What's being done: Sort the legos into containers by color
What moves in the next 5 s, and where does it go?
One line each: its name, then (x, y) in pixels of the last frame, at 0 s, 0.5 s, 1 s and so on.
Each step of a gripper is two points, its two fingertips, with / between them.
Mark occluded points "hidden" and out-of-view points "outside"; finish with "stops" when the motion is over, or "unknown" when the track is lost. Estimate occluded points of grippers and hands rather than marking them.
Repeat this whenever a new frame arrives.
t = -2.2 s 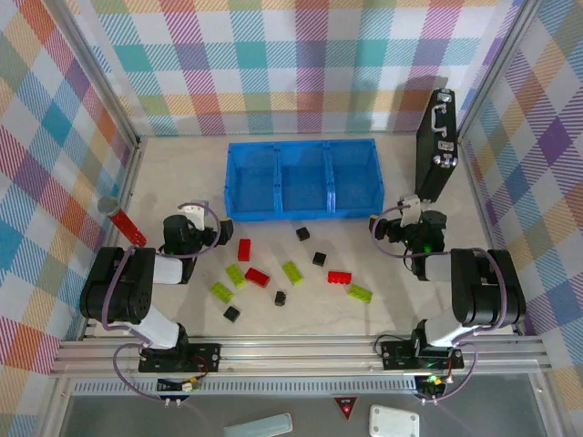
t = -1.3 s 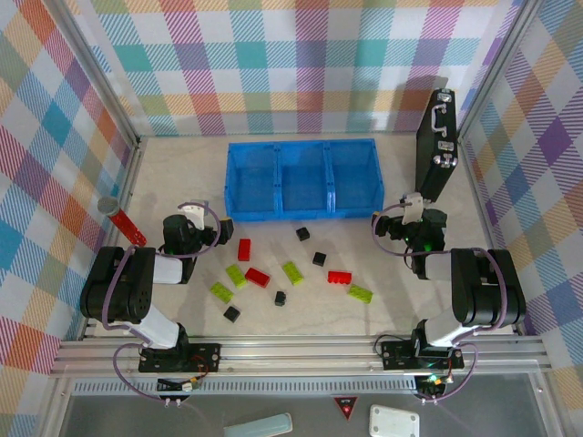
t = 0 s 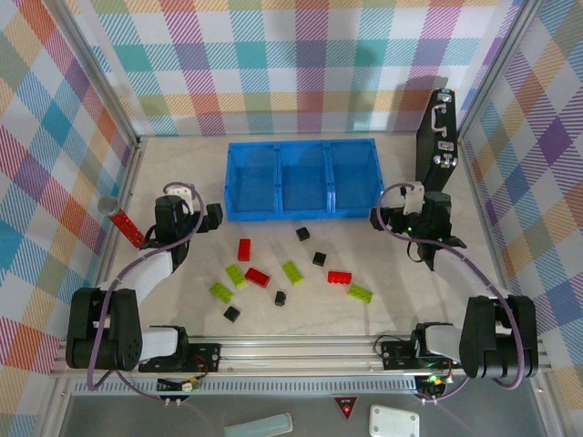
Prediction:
red lego brick: (339, 277) (339, 277) (339, 277) (339, 277) (339, 277) (339, 277) (339, 277) (341, 270) (343, 261) (357, 218) (353, 198)
robot's right gripper: (374, 210)/(402, 207) (361, 226)/(387, 228) (348, 254)/(374, 259) (333, 270)/(362, 274) (327, 271)/(355, 275) (326, 274)/(352, 278) (329, 274)/(351, 277) (330, 273)/(351, 276) (333, 259)/(355, 259) (348, 216)/(369, 217) (346, 194)/(366, 194)

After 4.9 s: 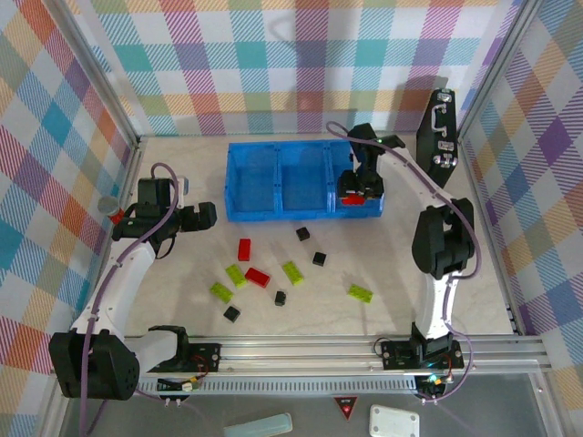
robot's right gripper: (346, 196)/(366, 197) (346, 197)/(365, 196) (346, 199)/(365, 198) (344, 202)/(365, 202) (344, 199)/(366, 199) (347, 197)/(370, 197) (340, 220)/(364, 220) (347, 260)/(371, 262) (352, 286)/(378, 294) (346, 286)/(372, 298) (348, 292)/(372, 302)

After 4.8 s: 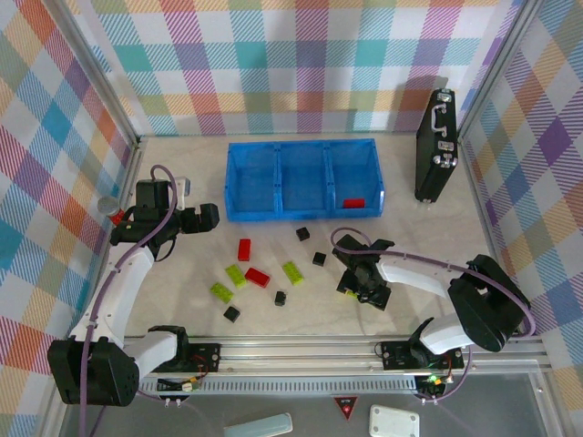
lime green lego brick: (358, 293) (358, 293) (358, 290) (338, 261) (315, 226) (306, 205) (304, 200) (303, 204) stops
robot's right gripper: (348, 292)/(374, 303) (349, 292)/(370, 302) (349, 289)/(371, 296) (329, 263)/(351, 265) (303, 228)/(324, 228) (296, 203)/(316, 203) (295, 201)/(314, 201) (294, 208)/(314, 207) (293, 208)/(314, 207) (293, 201)/(314, 200) (293, 196)/(315, 194)

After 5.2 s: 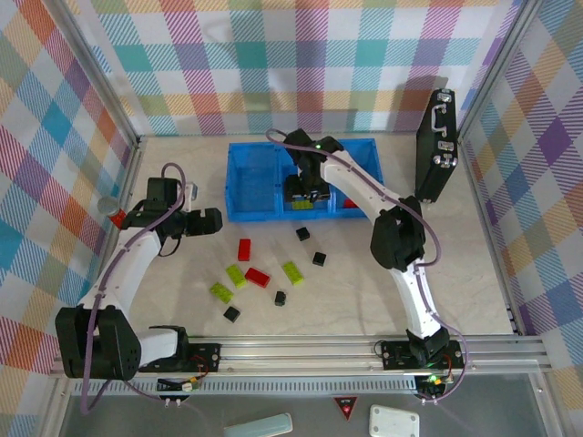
small black lego brick: (319, 259) (319, 259) (319, 259) (319, 259) (319, 259) (319, 259) (319, 259) (319, 259) (316, 253) (301, 228) (274, 205)
robot's left gripper: (187, 224)/(216, 221) (204, 227)/(233, 226) (205, 228)/(234, 230) (239, 239)/(266, 244) (289, 239)/(310, 245) (309, 250)/(328, 256) (312, 257)/(326, 261) (314, 258)/(324, 260) (311, 254)/(320, 257) (293, 222)/(302, 223) (263, 203)/(272, 203)
robot's right gripper: (292, 200)/(315, 198) (306, 217)/(329, 216) (306, 245)/(328, 243) (319, 253)/(341, 254) (368, 255)/(390, 261) (381, 254)/(403, 261) stops

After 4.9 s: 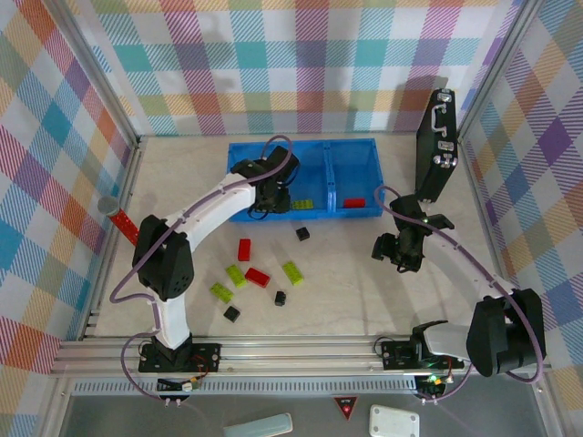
small black lego brick: (277, 207) (260, 198) (256, 202) stops
robot's left gripper: (268, 206)/(277, 206) (249, 196)/(257, 196) (252, 203)/(260, 202) (251, 208)/(259, 207) (251, 208)/(261, 208) (252, 203)/(262, 202) (251, 200)/(262, 199) (248, 193)/(260, 192) (236, 209)/(248, 208) (227, 237)/(240, 236) (231, 253)/(244, 251)
robot's right gripper: (380, 256)/(402, 263) (380, 256)/(402, 263) (379, 258)/(401, 265) (379, 258)/(401, 265) (379, 258)/(401, 265) (379, 258)/(401, 265) (379, 258)/(401, 265) (379, 258)/(401, 265) (373, 256)/(395, 263) (354, 252)/(376, 255) (329, 259)/(351, 259)

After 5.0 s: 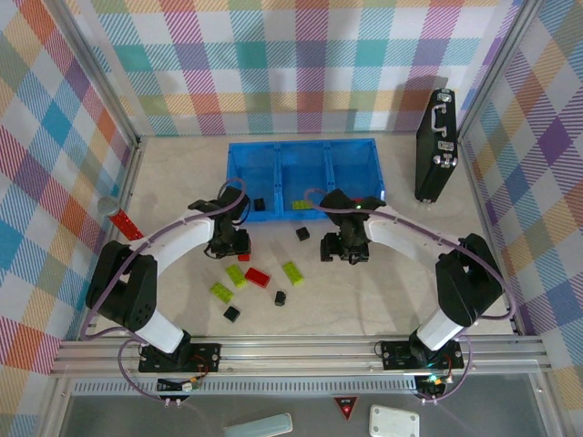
lime green lego brick: (236, 275) (236, 275) (236, 275) (236, 277) (236, 277) (235, 278) (237, 267) (250, 246) (275, 219) (294, 200) (304, 190)
robot's left gripper: (231, 253)/(244, 251) (242, 264)/(256, 263) (226, 272)/(245, 268) (226, 276)/(242, 271) (225, 275)/(241, 271) (228, 276)/(240, 273) (229, 271)/(239, 269) (241, 244)/(251, 242) (273, 216)/(283, 216) (291, 191)/(301, 190) (292, 188)/(301, 188)
robot's right gripper: (329, 259)/(351, 259) (322, 265)/(344, 264) (316, 265)/(338, 263) (316, 265)/(338, 264) (316, 266)/(338, 264) (316, 266)/(338, 264) (317, 266)/(339, 264) (330, 261)/(352, 260) (353, 262)/(376, 264) (359, 260)/(383, 263) (363, 259)/(386, 262)

